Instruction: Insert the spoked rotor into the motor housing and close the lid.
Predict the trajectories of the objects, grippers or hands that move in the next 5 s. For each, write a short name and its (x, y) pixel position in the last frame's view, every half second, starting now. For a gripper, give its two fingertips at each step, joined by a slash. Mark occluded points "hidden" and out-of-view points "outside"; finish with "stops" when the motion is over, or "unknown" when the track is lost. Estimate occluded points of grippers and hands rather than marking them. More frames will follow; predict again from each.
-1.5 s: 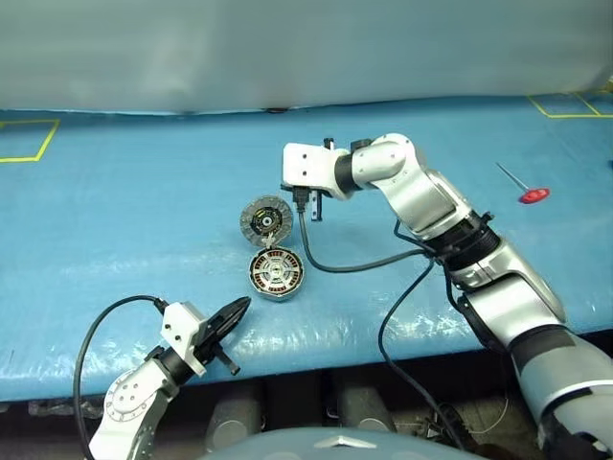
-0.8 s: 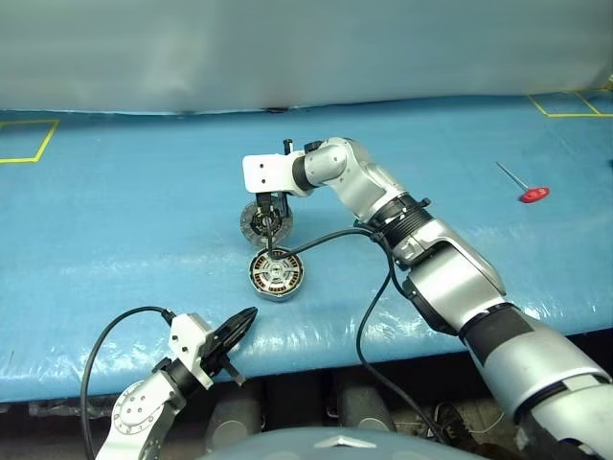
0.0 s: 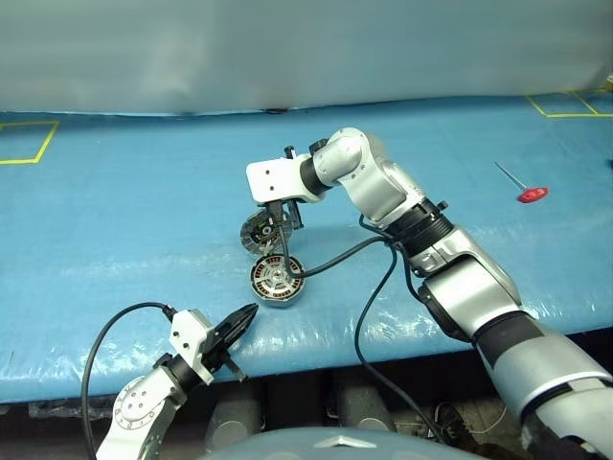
round metal lid: (266, 231) (270, 245) (274, 259) (278, 273) (279, 269) (280, 267) (281, 267) (281, 270) stops
right gripper: (264, 211)/(263, 205) (267, 232)/(265, 227) (269, 254)/(267, 248) (269, 270)/(268, 264) (251, 270)/(251, 266) (252, 270)/(260, 254) (260, 270)/(276, 239) (264, 276)/(280, 244) (267, 277)/(282, 248) (266, 278)/(279, 251) (261, 279)/(277, 253)

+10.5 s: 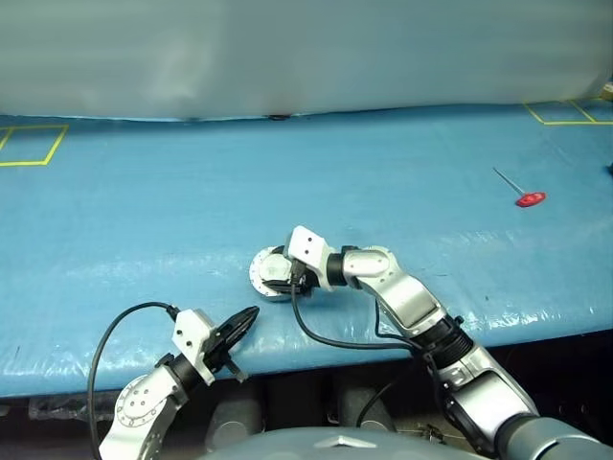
round motor housing: (276, 275) (278, 274) (278, 274) (278, 274) (278, 274) (278, 274) (281, 274) (286, 275) stops
round metal lid: (276, 271) (278, 269) (278, 269) (278, 270) (278, 270) (278, 270) (281, 270) (286, 270) stops
left gripper: (257, 306)/(260, 309) (238, 279)/(241, 282) (243, 247)/(245, 250) (252, 249)/(254, 252) (262, 259)/(262, 263) (260, 265)/(260, 269) (262, 267)/(262, 271) (267, 267)/(267, 271) stops
right gripper: (262, 282)/(270, 252) (264, 280)/(273, 250) (263, 280)/(272, 250) (262, 280)/(272, 251) (262, 281)/(272, 251) (262, 281)/(273, 251) (264, 284)/(276, 251) (274, 285)/(288, 250) (295, 284)/(312, 253) (309, 272)/(331, 256) (301, 260)/(315, 265)

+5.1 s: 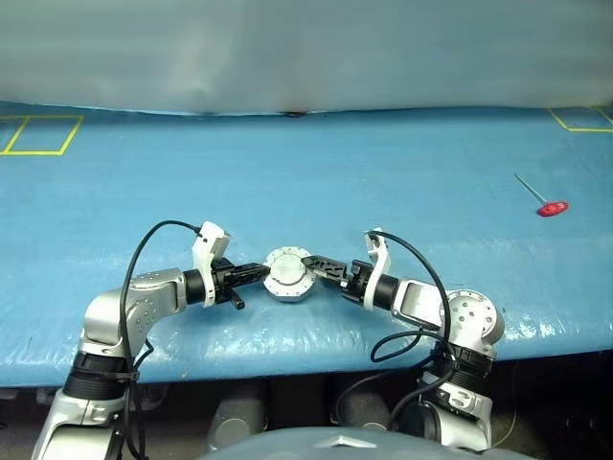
round motor housing: (289, 275) (289, 275) (286, 274) (285, 274) (287, 274) (287, 274) (287, 274) (286, 275) (285, 275) (288, 269) (282, 245)
round metal lid: (289, 270) (289, 270) (286, 269) (285, 269) (287, 269) (287, 269) (287, 269) (286, 270) (285, 270) (288, 264) (282, 242)
left gripper: (270, 268)/(270, 272) (270, 268)/(270, 272) (267, 268)/(267, 272) (266, 269)/(266, 273) (268, 269)/(268, 273) (268, 270)/(268, 274) (268, 271)/(268, 274) (267, 271)/(267, 275) (258, 270)/(258, 274) (227, 259)/(228, 266) (222, 267)/(225, 288)
right gripper: (301, 260)/(312, 267) (296, 270)/(306, 284) (302, 277)/(307, 284) (302, 279)/(307, 285) (297, 274)/(305, 285) (298, 273)/(305, 284) (300, 274)/(306, 283) (302, 275)/(306, 283) (301, 276)/(305, 284) (304, 270)/(309, 278) (298, 248)/(302, 257)

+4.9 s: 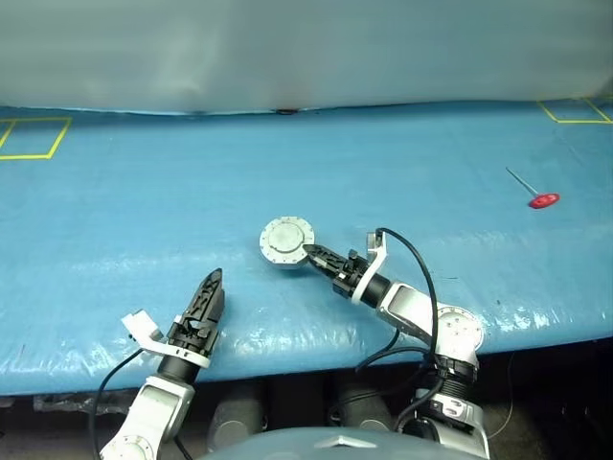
round motor housing: (287, 243) (259, 253) (238, 266) (231, 269) (225, 273) (206, 239) (200, 204) (207, 194) (188, 231) (187, 240) (200, 226)
round metal lid: (287, 240) (259, 250) (238, 264) (231, 268) (225, 271) (206, 236) (200, 200) (207, 189) (188, 227) (187, 237) (200, 222)
left gripper: (220, 268)/(223, 288) (227, 261)/(234, 284) (231, 256)/(238, 281) (230, 255)/(236, 280) (230, 255)/(234, 279) (212, 221)/(216, 244) (206, 186)/(208, 209) (213, 172)/(212, 198) (198, 207)/(195, 234) (194, 215)/(194, 244) (205, 208)/(205, 231)
right gripper: (303, 246)/(306, 255) (278, 255)/(283, 264) (259, 267)/(265, 276) (259, 264)/(266, 275) (259, 262)/(267, 273) (270, 271)/(290, 265) (276, 279)/(304, 254) (279, 284)/(308, 259) (279, 286)/(307, 261) stops

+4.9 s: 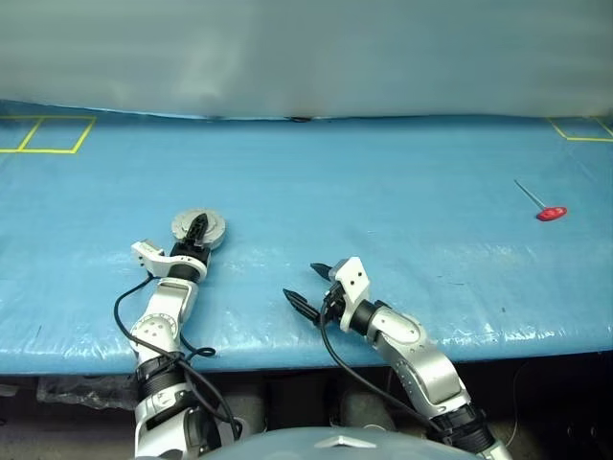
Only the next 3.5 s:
round motor housing: (198, 231) (205, 208) (208, 195) (202, 197) (196, 202) (196, 207) (199, 205) (201, 204)
round metal lid: (198, 227) (205, 204) (208, 190) (202, 192) (196, 197) (195, 202) (198, 200) (200, 198)
left gripper: (204, 213)/(204, 236) (210, 191)/(209, 214) (212, 174)/(210, 200) (206, 173)/(202, 202) (197, 186)/(192, 211) (197, 223)/(180, 242) (223, 260)/(187, 260) (238, 278)/(197, 265)
right gripper: (283, 289)/(310, 264) (281, 288)/(309, 263) (280, 287)/(308, 263) (280, 288)/(307, 264) (280, 290)/(307, 266) (282, 288)/(309, 265) (297, 275)/(327, 254) (305, 277)/(335, 253)

